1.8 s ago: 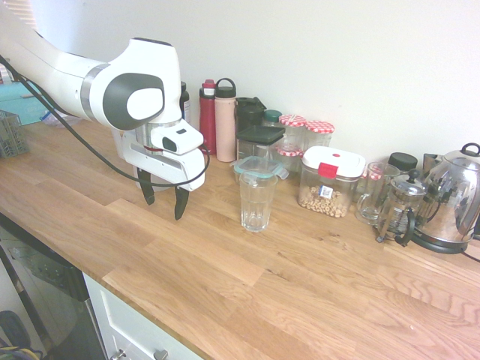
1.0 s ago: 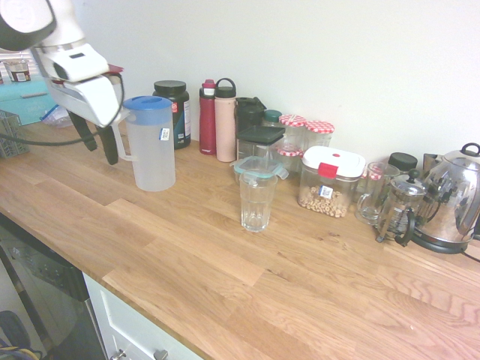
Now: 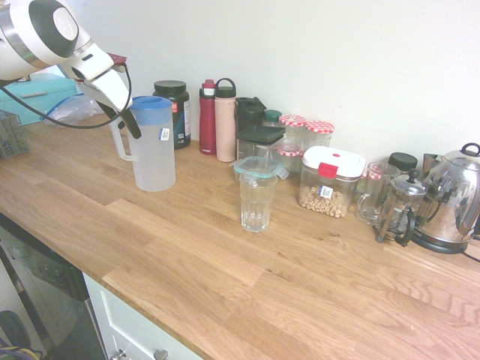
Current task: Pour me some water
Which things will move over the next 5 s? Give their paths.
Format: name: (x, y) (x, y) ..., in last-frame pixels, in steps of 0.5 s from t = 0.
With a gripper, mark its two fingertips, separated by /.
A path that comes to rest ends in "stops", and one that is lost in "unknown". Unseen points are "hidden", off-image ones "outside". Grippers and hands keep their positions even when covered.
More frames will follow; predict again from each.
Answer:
translucent pitcher with blue lid: (149, 144) (149, 144) (150, 144) (150, 147) (151, 162) (152, 178) (165, 191) (211, 197) (257, 203) (289, 208) (301, 206)
gripper: (143, 134)/(127, 125) (138, 137)/(123, 130) (138, 133)/(130, 130) (135, 135)/(133, 135) (116, 131)/(114, 130) (105, 142)/(102, 142) (157, 175)/(154, 174) (227, 200)/(222, 200) (290, 201)/(286, 201) (316, 164)/(312, 165) (313, 161)/(309, 163)

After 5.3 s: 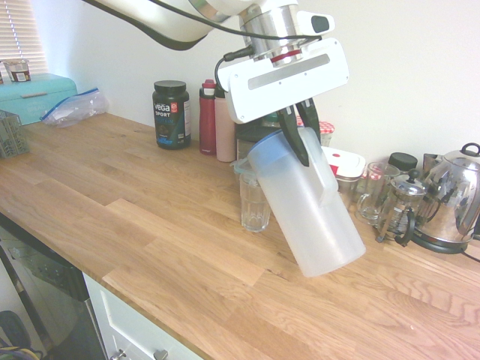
translucent pitcher with blue lid: (306, 202) (309, 206) (304, 201) (299, 187) (244, 198) (188, 166) (123, 132) (116, 134) (114, 140) (116, 142) (118, 143)
gripper: (316, 153)/(313, 155) (315, 155)/(312, 157) (310, 155)/(307, 157) (330, 150)/(325, 151) (279, 183)/(274, 184) (196, 162)/(192, 162) (108, 130)/(105, 129) (93, 130)/(91, 129) (92, 133)/(90, 133) (97, 134)/(95, 133) (103, 132)/(101, 131)

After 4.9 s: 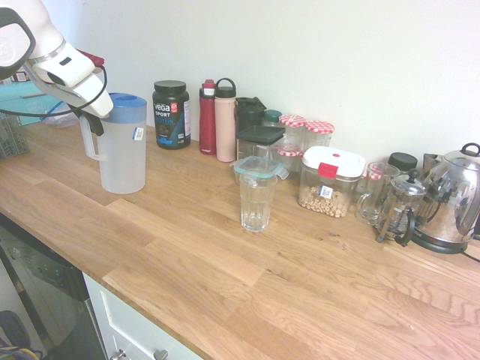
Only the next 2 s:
translucent pitcher with blue lid: (119, 143) (117, 143) (125, 146) stops
gripper: (104, 132)/(102, 131) (102, 135)/(100, 134) (108, 137)/(106, 137) (113, 137)/(107, 135) (106, 139)/(91, 134)

